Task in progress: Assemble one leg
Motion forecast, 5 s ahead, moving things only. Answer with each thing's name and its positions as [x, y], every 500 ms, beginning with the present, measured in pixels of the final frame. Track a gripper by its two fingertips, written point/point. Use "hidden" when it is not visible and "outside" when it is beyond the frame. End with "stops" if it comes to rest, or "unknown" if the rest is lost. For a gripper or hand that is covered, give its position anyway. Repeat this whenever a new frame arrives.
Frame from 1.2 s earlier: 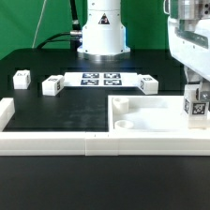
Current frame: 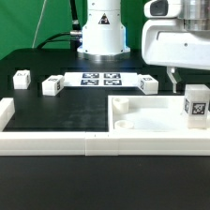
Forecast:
robot gripper: [176, 93]/[208, 98] [180, 95]/[208, 98] [184, 97]/[208, 97] [185, 96]/[208, 98] [186, 94]/[205, 99] [187, 93]/[202, 101] [195, 93]/[197, 103] [195, 89]/[199, 107] [185, 90]/[208, 103] [170, 92]/[208, 98] [175, 94]/[208, 98]

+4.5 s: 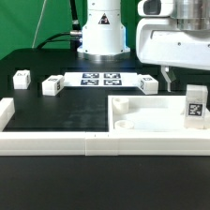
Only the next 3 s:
robot gripper: [170, 92]/[208, 98] [175, 94]/[208, 98] [179, 96]/[208, 97] [179, 95]/[207, 98] [183, 93]/[203, 100] [189, 92]/[197, 101] [194, 92]/[192, 101]

